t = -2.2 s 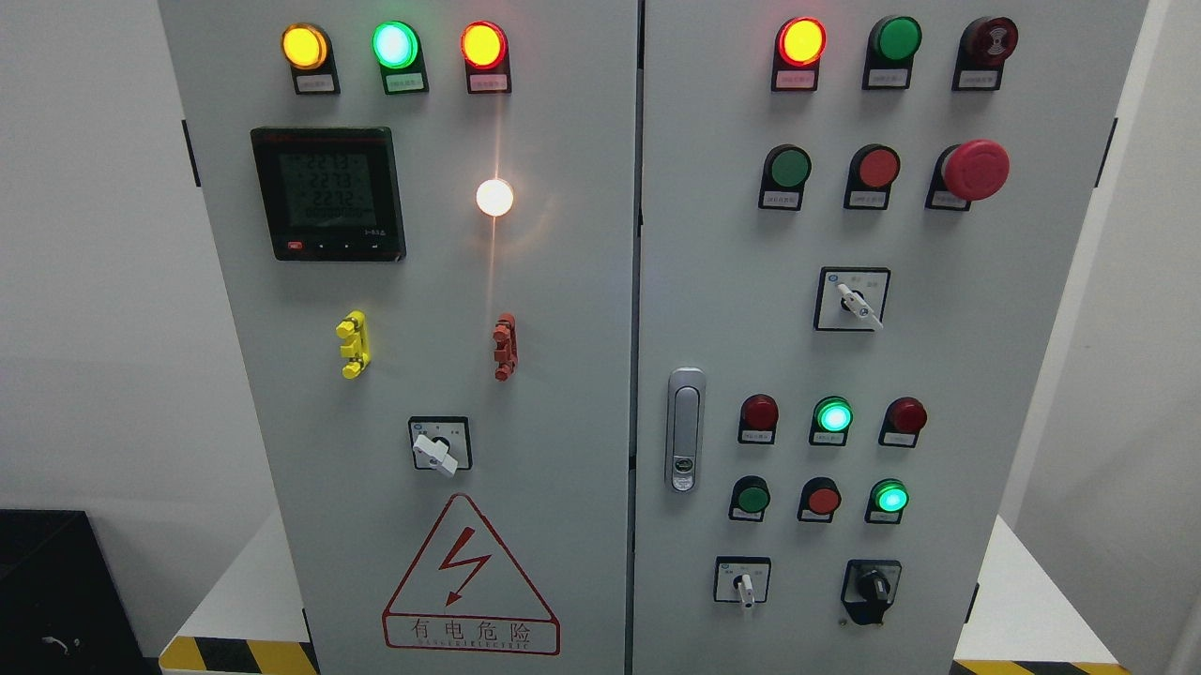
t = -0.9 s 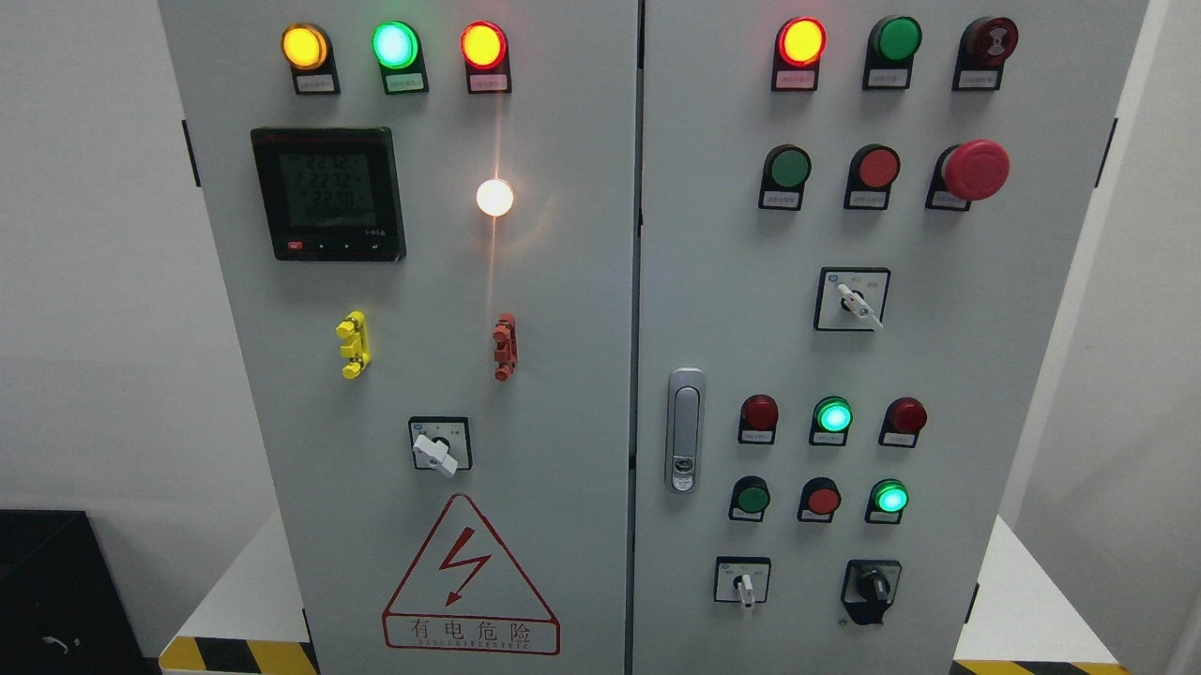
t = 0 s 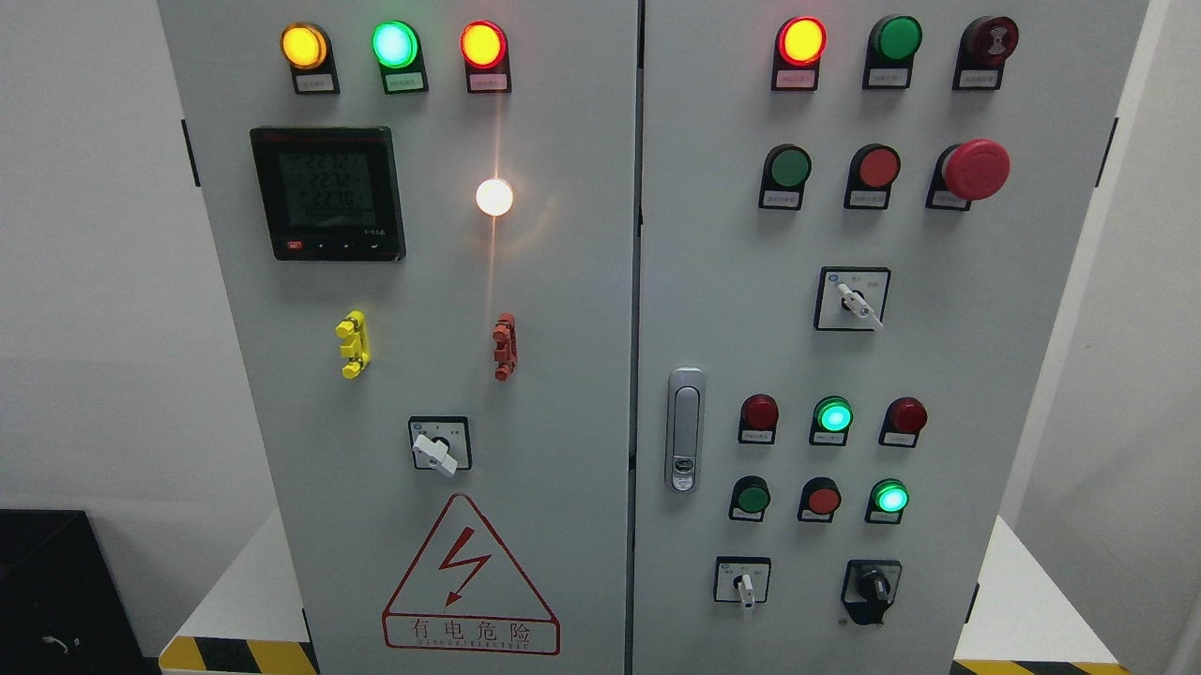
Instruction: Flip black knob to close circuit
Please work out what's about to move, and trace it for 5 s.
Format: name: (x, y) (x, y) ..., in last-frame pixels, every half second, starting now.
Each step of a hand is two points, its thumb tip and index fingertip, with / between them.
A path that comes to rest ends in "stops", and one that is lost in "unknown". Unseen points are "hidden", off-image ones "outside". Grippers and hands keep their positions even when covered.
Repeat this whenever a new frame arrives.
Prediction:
right robot hand: outside outside outside outside outside outside outside outside (831, 650)/(913, 637) (833, 629)/(915, 616) (837, 615)/(918, 602)

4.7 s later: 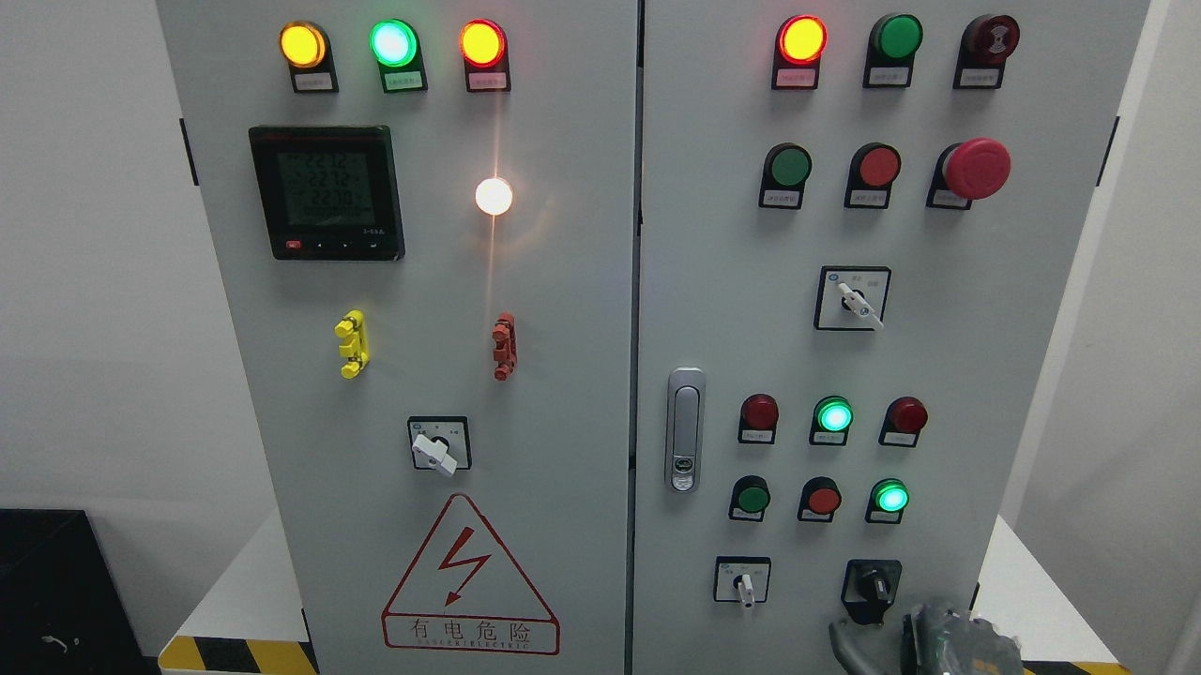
right robot hand: (835, 622)/(916, 609) (839, 609)/(919, 596) (845, 603)/(926, 592) (850, 601)/(931, 592) (853, 601)/(935, 593) (854, 602)/(936, 594) (855, 603)/(940, 595) (862, 608)/(950, 597) (875, 614)/(962, 599) (884, 617)/(969, 597) (885, 614)/(970, 594)

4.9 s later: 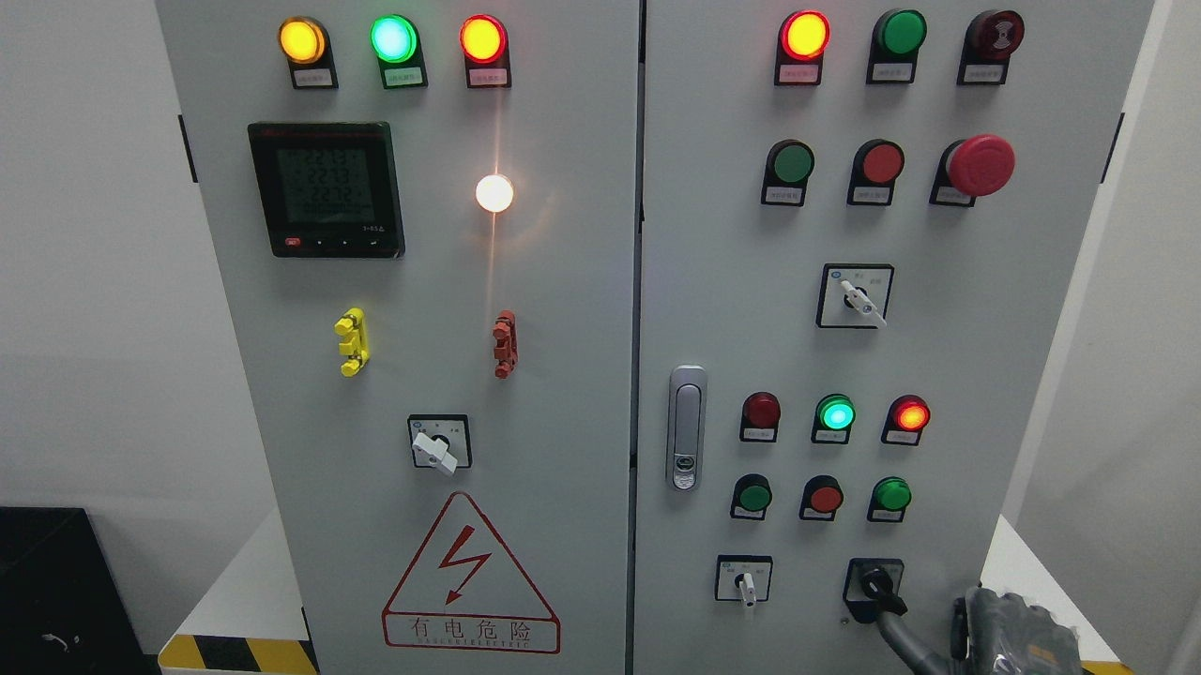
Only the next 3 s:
right robot hand: (886, 615)/(970, 594) (882, 611)/(966, 593) (868, 605)/(957, 593) (860, 611)/(946, 602) (869, 624)/(959, 617) outside outside

